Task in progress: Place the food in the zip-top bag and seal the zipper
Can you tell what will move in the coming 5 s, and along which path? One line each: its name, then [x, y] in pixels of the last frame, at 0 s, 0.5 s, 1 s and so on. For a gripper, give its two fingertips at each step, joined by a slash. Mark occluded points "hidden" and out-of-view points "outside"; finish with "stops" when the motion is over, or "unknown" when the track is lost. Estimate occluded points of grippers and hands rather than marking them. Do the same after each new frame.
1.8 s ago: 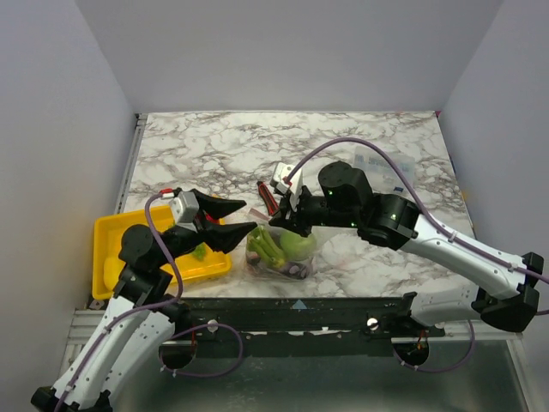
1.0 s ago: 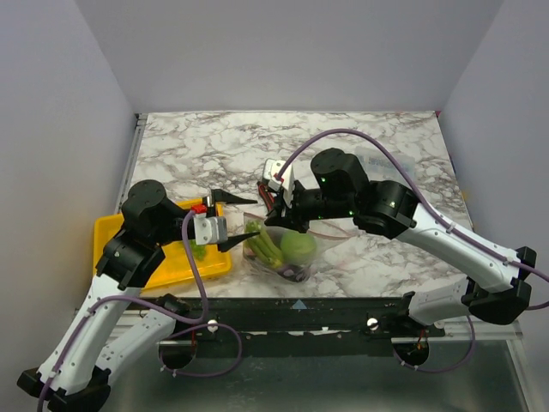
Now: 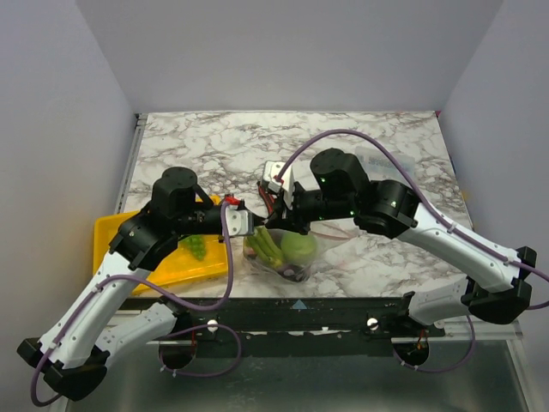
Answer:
clear zip-top bag of vegetables: [287, 248] [289, 250] [287, 248] [285, 246] [282, 248] [281, 250] [282, 253] [282, 255] [281, 257] stops
robot's left gripper: [266, 221]/[266, 221] [259, 210]/[260, 211] [251, 205]/[251, 206] [248, 205]/[248, 205] [245, 211]/[246, 212] [244, 216]/[244, 217] [231, 196]/[244, 222] [296, 206]/[301, 236] [315, 218]/[317, 234] [318, 227]/[318, 234] [311, 228]/[311, 230]
robot's right gripper: [267, 222]/[267, 222] [305, 229]/[305, 229] [326, 235]/[326, 235] [335, 240]/[335, 240] [318, 247]/[332, 227] [314, 249]/[319, 238] [311, 242]/[311, 242] [306, 236]/[306, 236] [304, 235]/[304, 235] [304, 234]/[304, 234] [304, 231]/[304, 231]

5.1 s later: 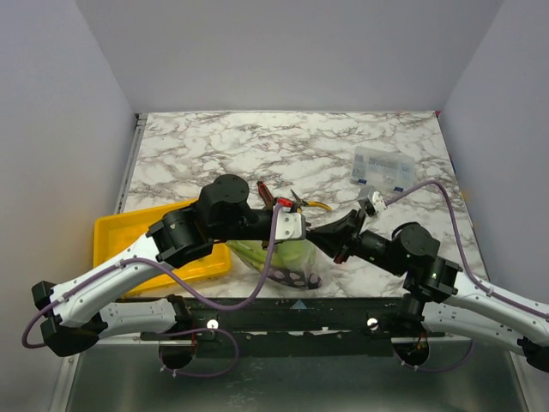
clear zip-top bag of vegetables: [279, 258] [278, 259] [278, 260] [284, 261] [290, 263] [288, 262] [287, 262] [286, 262] stops
robot's left gripper: [310, 227]/[310, 229] [303, 231]/[303, 233] [302, 220]/[303, 243] [292, 229]/[293, 232] [293, 230]/[293, 231] [292, 231]/[292, 232] stops
robot's right gripper: [304, 229]/[304, 229] [298, 234]/[305, 221] [299, 234]/[299, 234] [302, 236]/[302, 236] [296, 227]/[302, 215] [297, 232]/[302, 221] [295, 232]/[298, 224] [289, 232]/[290, 229] [283, 238]/[289, 221] [297, 237]/[299, 230] [300, 236]/[302, 228]

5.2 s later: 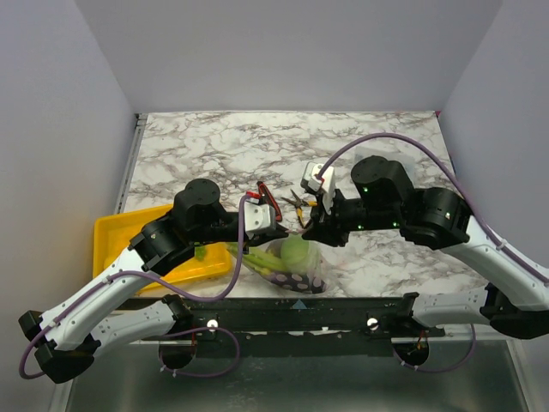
clear zip-top bag of vegetables: [282, 260] [281, 260] [280, 259] [279, 258] [279, 257] [281, 255] [283, 252] [286, 251] [290, 251] [298, 250] [306, 251]
robot's left gripper: [289, 233]/[289, 234] [288, 230]/[289, 237] [298, 222]/[299, 235] [298, 226]/[299, 229] [288, 224]/[288, 226] [261, 229]/[261, 230] [247, 234]/[248, 235] [244, 234]/[244, 235] [241, 235]/[242, 237] [231, 219]/[247, 247] [245, 194]/[258, 221]
robot's right gripper: [302, 236]/[303, 231] [296, 235]/[296, 235] [296, 233]/[296, 233] [297, 231]/[297, 231] [304, 224]/[304, 224] [309, 220]/[309, 220] [318, 220]/[318, 220] [323, 219]/[323, 219] [327, 220]/[327, 220] [334, 222]/[334, 222] [333, 225]/[333, 225]

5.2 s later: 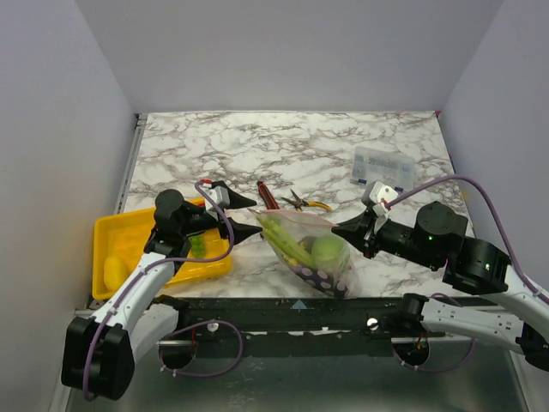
clear zip-top bag of vegetables: [310, 251] [311, 252] [299, 243] [292, 253] [289, 253] [287, 251] [286, 248] [282, 247] [278, 246] [273, 245] [269, 244]
robot's left gripper: [256, 203]/[263, 227] [261, 214]/[262, 224] [259, 209]/[259, 210] [256, 221]/[256, 221] [249, 221]/[250, 221] [249, 221]/[249, 221] [248, 222]/[249, 222] [247, 222]/[247, 223] [243, 222]/[243, 223] [232, 215]/[233, 216] [227, 213]/[227, 214]
robot's right gripper: [332, 227]/[332, 227] [332, 227]/[332, 227] [327, 227]/[334, 214] [267, 231]/[272, 211] [248, 213]/[256, 197] [243, 213]/[249, 202] [242, 215]/[245, 208] [242, 216]/[244, 212] [247, 217]/[247, 217] [259, 214]/[259, 214] [276, 217]/[276, 216]

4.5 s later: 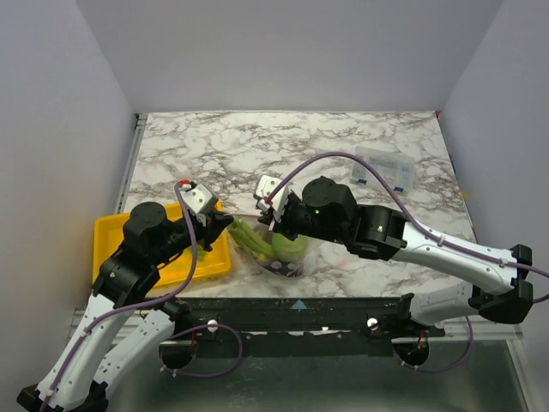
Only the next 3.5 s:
clear zip-top bag of vegetables: [272, 245] [269, 244] [268, 244] [270, 244] [271, 244] [270, 240] [297, 240] [326, 242]
robot's left gripper: [232, 215]/[232, 216] [226, 213]/[227, 214] [225, 212]/[225, 212] [225, 212]/[225, 212] [225, 212]/[226, 213] [229, 211]/[229, 211] [291, 200]/[291, 201] [347, 197]/[352, 204]
robot's right gripper: [261, 214]/[261, 214] [278, 217]/[278, 217] [299, 220]/[299, 220] [317, 223]/[317, 223] [321, 224]/[321, 224] [313, 224]/[334, 197] [319, 183]/[351, 169] [362, 172]/[389, 163]

